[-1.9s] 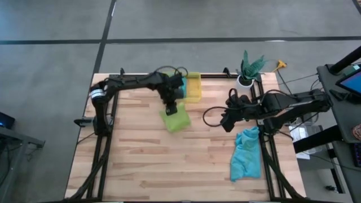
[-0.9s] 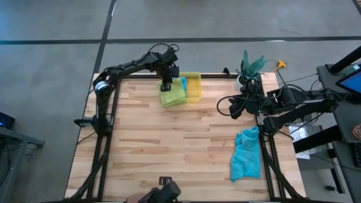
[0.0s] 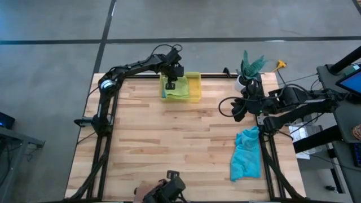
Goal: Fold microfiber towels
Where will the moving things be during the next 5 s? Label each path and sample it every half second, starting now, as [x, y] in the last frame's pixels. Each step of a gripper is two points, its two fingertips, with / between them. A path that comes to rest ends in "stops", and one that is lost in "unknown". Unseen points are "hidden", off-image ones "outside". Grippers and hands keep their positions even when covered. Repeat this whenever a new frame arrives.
blue microfiber towel: [246, 155] [246, 155] [246, 155] [246, 155] [246, 155] [246, 155] [246, 156] [243, 158] [228, 154] stops
robot's left gripper: [177, 79]/[177, 79] [178, 76]/[178, 77] [176, 71]/[176, 76] [178, 80]/[179, 84] [174, 81]/[176, 85] [174, 78]/[176, 83] [177, 91]/[179, 96] [176, 93]/[178, 98] [169, 91]/[171, 96] [169, 95]/[171, 100] [162, 87]/[163, 92]
robot's right gripper: [231, 103]/[234, 101] [231, 104]/[234, 101] [231, 104]/[234, 102] [231, 107]/[234, 105] [234, 115]/[237, 114] [237, 136]/[245, 134] [235, 140]/[244, 136] [228, 148]/[236, 144] [196, 127]/[202, 124] [211, 129]/[219, 127] [210, 133]/[218, 130]

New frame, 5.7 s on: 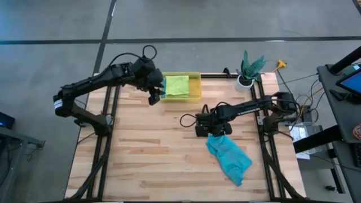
blue microfiber towel: [229, 157] [229, 156] [229, 156] [229, 156] [229, 156] [221, 149] [201, 130] [194, 126] [201, 135] [202, 135] [205, 140]
robot's left gripper: [163, 87]/[165, 93] [162, 90]/[164, 95] [160, 95]/[162, 100] [161, 97]/[163, 102] [164, 95]/[165, 100] [164, 94]/[166, 100] [165, 95]/[166, 101] [170, 93]/[171, 99] [175, 100]/[176, 105] [178, 102]/[179, 107] [185, 111]/[185, 115]
robot's right gripper: [206, 137]/[214, 137] [201, 132]/[202, 132] [204, 129]/[204, 129] [209, 133]/[209, 132] [212, 135]/[212, 129] [214, 136]/[214, 134] [196, 117]/[196, 117] [201, 123]/[201, 123] [213, 146]/[213, 146] [208, 138]/[208, 138] [217, 149]/[219, 148]

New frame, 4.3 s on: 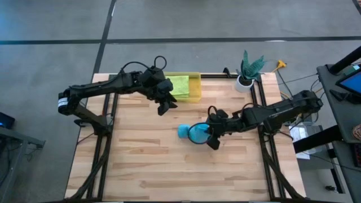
blue microfiber towel: [201, 133] [204, 138] [206, 143] stops
robot's left gripper: [176, 102]/[177, 107] [182, 109]/[183, 113] [189, 112]/[189, 116] [188, 108]/[188, 113] [182, 111]/[183, 115] [171, 114]/[171, 118] [166, 106]/[167, 110] [166, 106]/[167, 110] [166, 106]/[167, 110] [183, 104]/[184, 107] [203, 118]/[203, 122]
robot's right gripper: [205, 132]/[205, 132] [217, 149]/[217, 148] [218, 143]/[223, 142] [216, 147]/[221, 148] [214, 135]/[219, 136] [205, 125]/[209, 122] [203, 127]/[204, 122] [206, 136]/[207, 134] [200, 129]/[201, 127] [212, 124]/[214, 122] [228, 115]/[230, 115]

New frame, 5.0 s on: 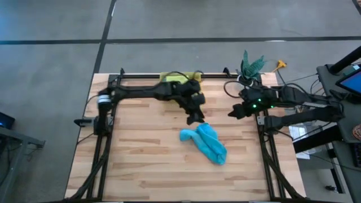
blue microfiber towel: [206, 143] [206, 143] [206, 143] [205, 144] [205, 145] [202, 144] [188, 135] [186, 128] [180, 137] [179, 132] [183, 126]
robot's left gripper: [203, 118]/[203, 122] [203, 126]/[203, 130] [202, 127]/[202, 132] [198, 133]/[198, 138] [197, 137]/[198, 142] [197, 138]/[197, 139] [194, 118]/[194, 118] [184, 114]/[184, 114] [180, 118]/[180, 118] [178, 116]/[178, 116] [176, 110]/[176, 110]
robot's right gripper: [228, 115]/[230, 115] [230, 124]/[232, 122] [227, 134]/[229, 132] [227, 135]/[228, 133] [224, 136]/[226, 134] [226, 143]/[228, 141] [217, 133]/[218, 130] [202, 118]/[204, 111] [182, 127]/[182, 118] [172, 131]/[173, 124] [179, 120]/[179, 120]

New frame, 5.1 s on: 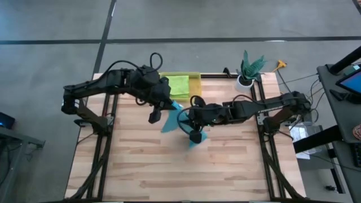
blue microfiber towel: [184, 124] [189, 124] [192, 124] [191, 123] [191, 123] [191, 123] [191, 123] [190, 123] [179, 122] [167, 120] [162, 121]
robot's left gripper: [176, 108]/[176, 108] [179, 105]/[178, 109] [181, 105]/[180, 110] [183, 99]/[183, 104] [183, 103]/[182, 108] [181, 104]/[180, 109] [181, 104]/[180, 107] [181, 106]/[181, 106] [165, 102]/[165, 102] [161, 102]/[161, 102] [156, 100]/[156, 100]
robot's right gripper: [180, 121]/[180, 121] [182, 116]/[182, 116] [187, 117]/[187, 117] [187, 117]/[187, 117] [187, 116]/[187, 116] [187, 116]/[187, 116] [187, 116]/[187, 116] [187, 116]/[187, 116] [187, 124]/[188, 121] [179, 113]/[181, 107] [163, 101]/[165, 93]

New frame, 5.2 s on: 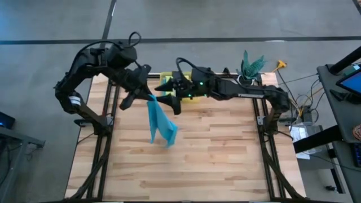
blue microfiber towel: [161, 122] [155, 124] [152, 138] [161, 133] [161, 131] [158, 131] [158, 131] [155, 133] [152, 132] [154, 130] [155, 129]
robot's left gripper: [154, 100]/[154, 100] [147, 106]/[147, 106] [145, 122]/[145, 122] [154, 119]/[154, 119] [150, 117]/[150, 117] [146, 117]/[146, 117] [147, 117]/[147, 117] [146, 116]/[146, 116] stops
robot's right gripper: [155, 98]/[156, 89] [155, 111]/[152, 103] [155, 115]/[151, 107] [155, 125]/[149, 116] [160, 128]/[157, 124] [166, 130]/[164, 126] [166, 123]/[167, 119] [166, 121]/[166, 120] [166, 121]/[166, 120] [162, 122]/[162, 116] [164, 122]/[164, 118]

